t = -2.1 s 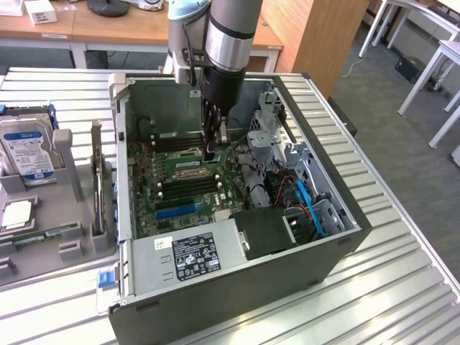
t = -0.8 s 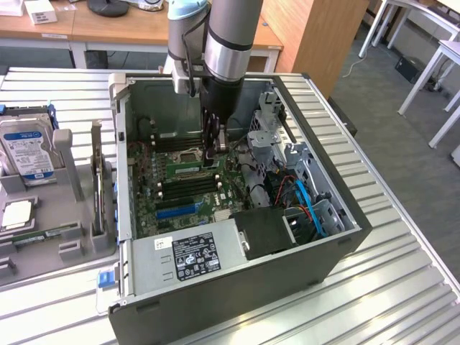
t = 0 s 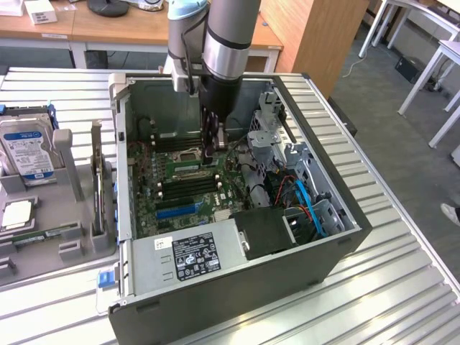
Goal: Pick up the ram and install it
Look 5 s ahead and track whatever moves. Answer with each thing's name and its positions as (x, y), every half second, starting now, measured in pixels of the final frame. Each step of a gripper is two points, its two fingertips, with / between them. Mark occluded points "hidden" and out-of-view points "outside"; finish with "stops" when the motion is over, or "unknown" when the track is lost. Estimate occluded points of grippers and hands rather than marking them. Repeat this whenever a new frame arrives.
green RAM stick: (192, 167) (192, 168) (191, 170) (191, 171) (191, 172) (191, 173) (191, 173) (190, 174) stops
black robot gripper: (207, 165)/(207, 162) (207, 167)/(207, 163) (207, 168)/(207, 165) (206, 170)/(206, 166) (206, 171)/(206, 167) (205, 171)/(205, 168) (205, 172)/(205, 168) (204, 173)/(204, 169) stops

